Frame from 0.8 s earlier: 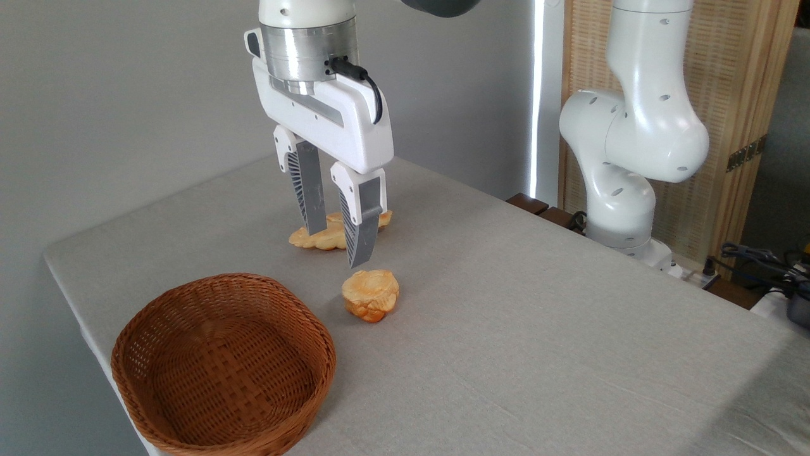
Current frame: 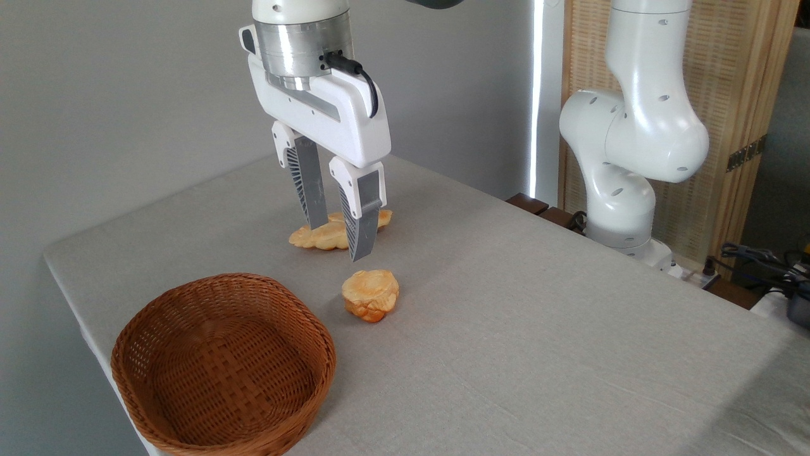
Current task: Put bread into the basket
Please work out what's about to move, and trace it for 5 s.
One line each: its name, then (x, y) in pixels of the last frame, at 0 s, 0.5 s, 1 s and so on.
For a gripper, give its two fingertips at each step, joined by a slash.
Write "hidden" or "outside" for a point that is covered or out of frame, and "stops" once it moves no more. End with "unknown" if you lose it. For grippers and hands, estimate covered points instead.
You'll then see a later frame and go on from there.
round bread roll: (371, 295) (371, 295) (371, 295) (371, 295) (371, 294) (371, 292) (366, 289) (354, 284) (343, 278) (311, 283) (251, 304)
robot gripper: (316, 227)/(358, 261) (318, 228)/(358, 261) (319, 229)/(359, 261) (339, 247)/(373, 279) (355, 267)/(383, 296) (362, 280)/(387, 305) (357, 279)/(382, 302) (345, 272)/(368, 293) (334, 265)/(355, 285) (303, 269)/(323, 289) (246, 289)/(265, 312)

